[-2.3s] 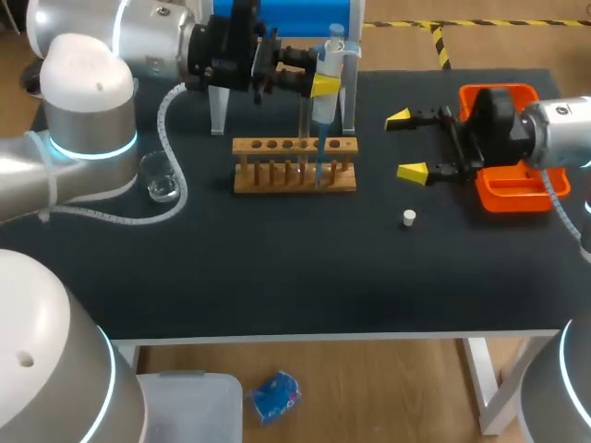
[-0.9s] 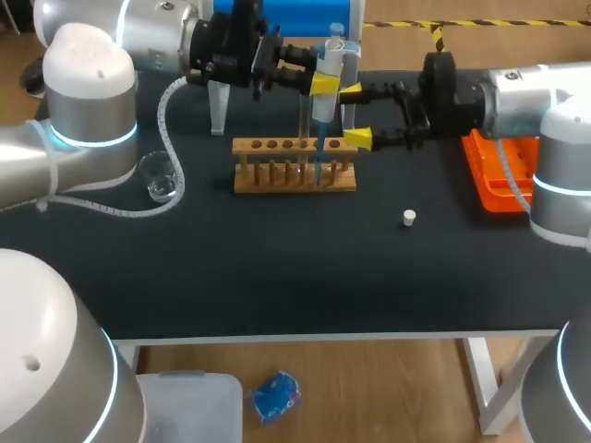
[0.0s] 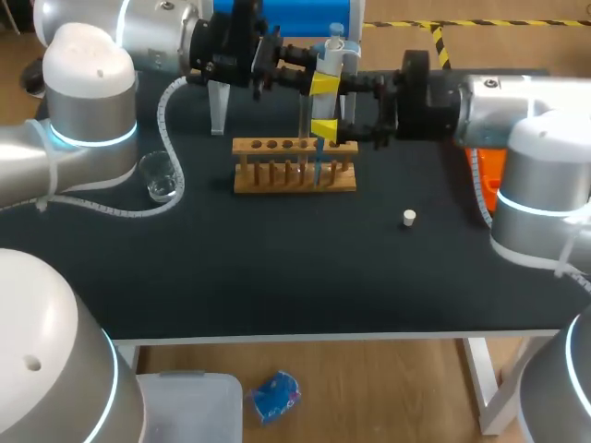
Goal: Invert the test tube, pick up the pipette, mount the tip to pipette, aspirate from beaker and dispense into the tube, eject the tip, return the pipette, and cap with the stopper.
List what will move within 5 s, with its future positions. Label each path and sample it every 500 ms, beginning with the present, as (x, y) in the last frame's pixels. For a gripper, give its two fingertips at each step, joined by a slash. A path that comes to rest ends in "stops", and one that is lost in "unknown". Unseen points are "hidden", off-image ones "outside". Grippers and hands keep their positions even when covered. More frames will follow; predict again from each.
white and blue pipette: (327, 89) (327, 89) (326, 89) (346, 84) (394, 74) (443, 63) (519, 61) (556, 72) (560, 80) (556, 85) (553, 89)
clear pipette tip: (316, 185) (316, 185) (314, 183) (329, 178) (367, 164) (406, 151) (480, 141) (515, 151) (519, 159) stops
robot's left gripper: (342, 69)/(340, 80) (342, 69)/(340, 80) (342, 69)/(340, 79) (343, 65)/(340, 84) (345, 56)/(338, 94) stops
robot's right gripper: (308, 123)/(311, 87) (303, 115)/(308, 88) (303, 106)/(306, 94) (303, 106)/(305, 96) (327, 101)/(328, 90) (417, 79)/(416, 68) (500, 74)/(498, 63) (534, 86)/(533, 76) (539, 91)/(539, 82) (532, 98)/(531, 89) (533, 104)/(531, 95)

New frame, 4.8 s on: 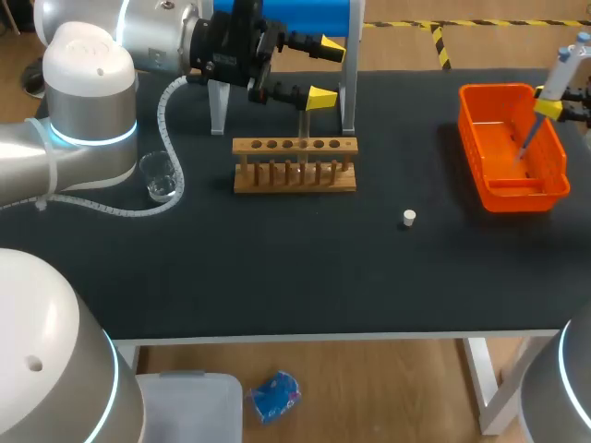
robot's left gripper: (345, 55)/(338, 94) (345, 55)/(338, 94) (345, 46)/(339, 86) (396, 14)/(397, 50) (441, 10)/(444, 40) (442, 10)/(445, 40) (477, 6)/(482, 36) (520, 11)/(534, 37) (521, 13)/(535, 39) (542, 20)/(552, 35) (561, 29)/(561, 29)

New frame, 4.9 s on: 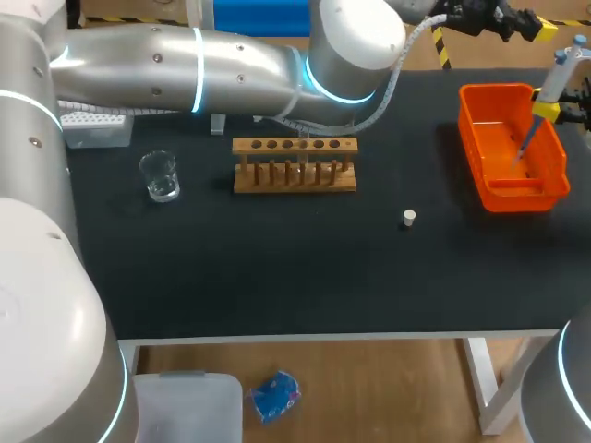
robot's left gripper: (557, 30)/(557, 30) (564, 27)/(564, 27) (563, 28)/(563, 28) (565, 33)/(565, 33) (562, 38)/(562, 38) (566, 39)/(566, 39) (566, 44)/(566, 44) (562, 38)/(562, 38) (559, 33)/(559, 33) (565, 34)/(565, 34) (565, 41)/(565, 41)

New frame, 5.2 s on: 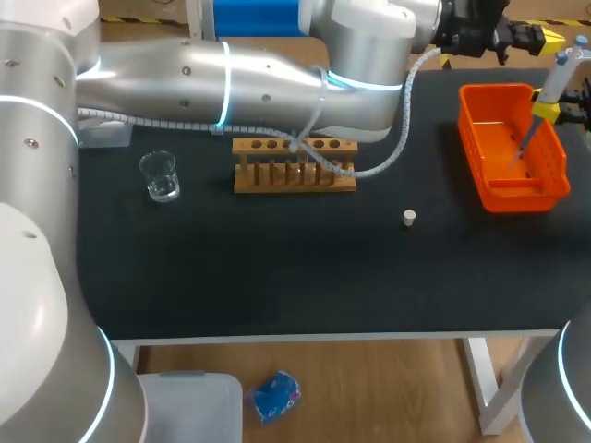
clear pipette tip: (514, 162) (514, 162) (515, 164) (516, 167) (506, 176) (494, 186) hidden hidden hidden hidden hidden
robot's left gripper: (565, 41)/(565, 41) (568, 46)/(568, 46) (567, 46)/(567, 46) (565, 50)/(565, 50) (567, 51)/(567, 51) (564, 57)/(564, 57) (566, 40)/(566, 40) (568, 30)/(571, 39) (566, 20)/(574, 51) (560, 19)/(569, 52) (519, 54)/(529, 89)

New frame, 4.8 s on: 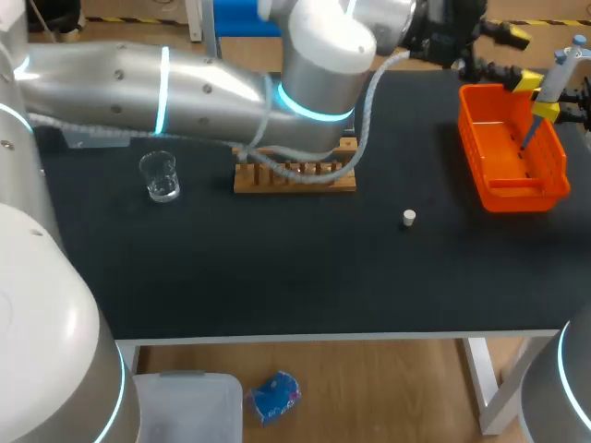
white and blue pipette: (551, 90) (551, 90) (551, 90) (551, 90) (551, 90) (551, 90) (551, 90) (558, 86) (496, 121) (446, 142) (396, 163)
robot's left gripper: (533, 44)/(543, 77) (516, 57)/(527, 92) (487, 75)/(490, 117) (433, 98)/(436, 139) (397, 129)/(401, 171) (368, 141)/(376, 183) stops
robot's right gripper: (530, 105)/(528, 96) (530, 105)/(528, 96) (530, 105)/(528, 96) (530, 105)/(528, 96) (530, 105)/(528, 96) (530, 105)/(528, 96) (530, 105)/(528, 96) (536, 102)/(533, 93) (475, 141)/(471, 130) (414, 171)/(411, 161) (373, 186)/(371, 175)

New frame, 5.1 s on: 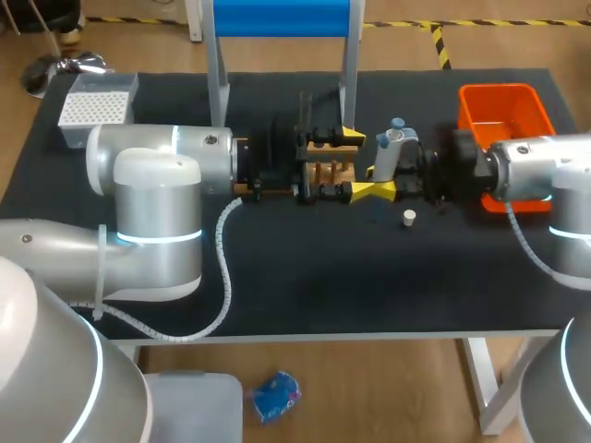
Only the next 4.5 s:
white and blue pipette: (386, 167) (372, 168) (364, 166) (363, 167) (362, 169) stops
robot's left gripper: (366, 141)/(374, 184) (366, 142)/(374, 184) (366, 141)/(374, 184) (366, 141)/(374, 184) (368, 150)/(372, 175) (368, 155)/(371, 166) stops
robot's right gripper: (367, 187)/(364, 176) (349, 192)/(346, 181) (341, 183)/(339, 172) (343, 183)/(342, 172) (341, 185)/(339, 173) (340, 187)/(338, 176) (346, 195)/(343, 159) (389, 182)/(388, 143) (404, 153)/(406, 114) (399, 149)/(401, 111)

